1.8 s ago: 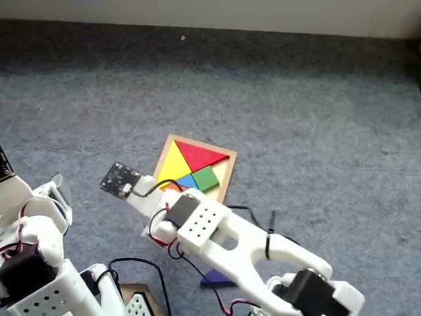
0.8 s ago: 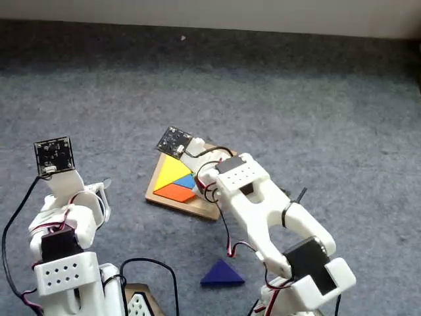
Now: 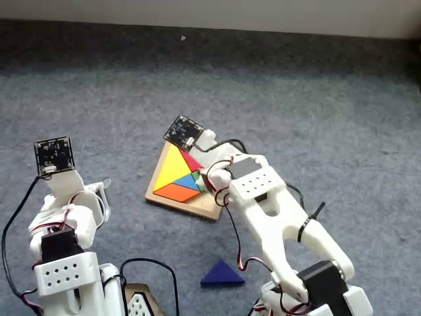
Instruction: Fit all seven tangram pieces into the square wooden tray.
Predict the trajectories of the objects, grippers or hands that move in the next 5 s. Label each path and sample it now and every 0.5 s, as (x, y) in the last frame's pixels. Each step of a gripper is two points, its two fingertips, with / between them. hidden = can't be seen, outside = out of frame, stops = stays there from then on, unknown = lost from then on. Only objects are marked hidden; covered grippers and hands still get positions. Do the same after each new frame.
small brown triangle piece: hidden hidden (212, 171) (212, 171) hidden hidden hidden hidden hidden hidden (221, 166)
right gripper: (202, 182)/(212, 169) (209, 176)/(220, 164) (214, 168)/(225, 157) (207, 165)/(217, 155) (200, 175)/(209, 166) (204, 169)/(212, 162) (206, 166)/(214, 160) (209, 165)/(217, 159) (210, 167)/(218, 161) (210, 165)/(218, 159) (224, 157)/(232, 152)

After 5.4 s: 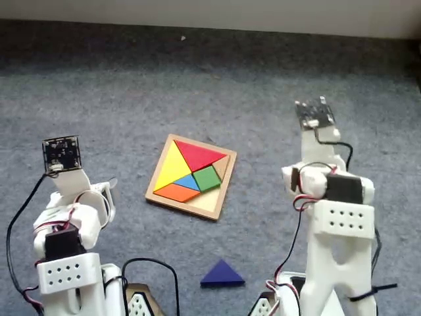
purple triangle piece: (222, 275) (222, 275) (222, 275) (222, 275) (222, 275) (215, 273) (204, 270) (203, 268) stops
left gripper: (103, 188)/(114, 180) (172, 199)/(183, 206) (196, 246)/(206, 262) (210, 257)/(217, 278) (215, 261)/(223, 284) (215, 261)/(223, 280) (205, 258)/(212, 273) (196, 251)/(205, 266) (194, 252)/(205, 268) (196, 256)/(207, 271) (198, 258)/(207, 271)
right gripper: (285, 172)/(293, 170) (301, 211)/(309, 209) (298, 225)/(305, 224) (305, 225)/(313, 225) (308, 224)/(316, 224) (308, 223)/(316, 223) (309, 222)/(316, 222) stops

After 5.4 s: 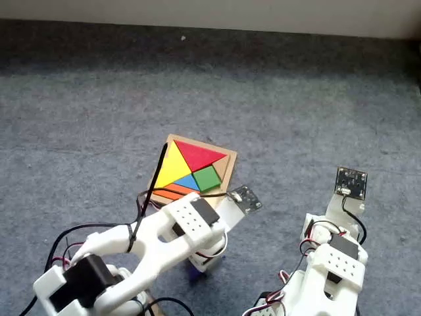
purple triangle piece: (202, 266) (203, 242) (204, 219) (205, 195) (208, 197) (210, 197) (210, 197) (212, 197) (210, 202) (211, 205) (216, 205)
left gripper: (199, 259)/(208, 271) (201, 236)/(209, 248) (202, 212)/(210, 225) (203, 189)/(212, 201) (206, 186)/(214, 197) (208, 185)/(216, 196) (209, 188)/(219, 202) (209, 190)/(220, 207) (208, 193)/(219, 212) stops

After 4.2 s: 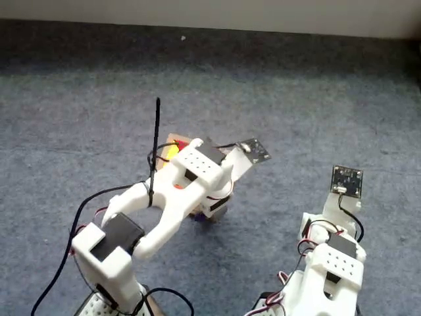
purple triangle piece: (209, 205) (213, 205) (216, 204) (216, 203) (216, 202) (218, 202) (223, 204) (228, 207) (232, 195) (239, 189) (239, 189)
left gripper: (207, 196)/(218, 216) (207, 196)/(218, 214) (207, 196)/(218, 213) (208, 196)/(219, 213) (209, 197)/(220, 213) (212, 197)/(223, 213) (218, 197)/(230, 213) (224, 197)/(236, 213) (223, 196)/(233, 210) (223, 195)/(232, 208) (231, 191)/(241, 204)

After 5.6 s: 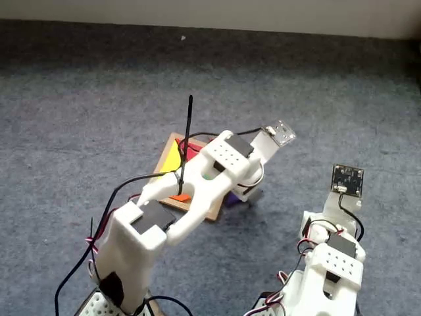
purple triangle piece: (238, 192) (258, 184) (265, 180) (265, 180) (265, 180) (265, 180) (263, 182) (257, 181) (249, 172) (223, 172) hidden
left gripper: (243, 185)/(255, 199) (229, 185)/(238, 196) (208, 185)/(216, 196) (162, 188)/(171, 194) (116, 190)/(126, 192) (98, 195)/(109, 195) (98, 199)/(109, 199) stops
right gripper: (306, 216)/(314, 216) (306, 216)/(314, 216) (306, 216)/(314, 216) (297, 212)/(307, 209) (288, 208)/(300, 203) (266, 197)/(278, 186) (250, 193)/(263, 177) (245, 190)/(257, 174) (244, 179)/(252, 167) (220, 183)/(229, 169) (205, 190)/(214, 178)

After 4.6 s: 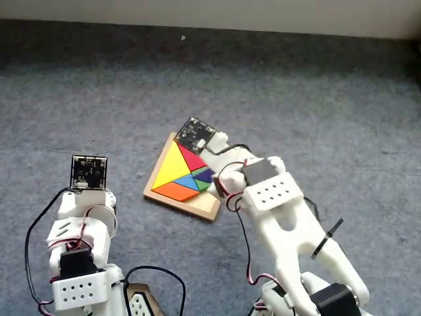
purple triangle piece: (212, 176) hidden hidden (228, 194) (228, 194) (226, 195) (215, 196) (209, 197) (208, 198) (206, 200) (202, 201)
right gripper: (210, 188)/(218, 174) (203, 191)/(212, 179) (206, 200)/(215, 188) (214, 205)/(222, 192) (218, 206)/(227, 192) (218, 205)/(226, 192) (207, 206)/(216, 193) (198, 205)/(208, 192) (196, 208)/(206, 194) stops

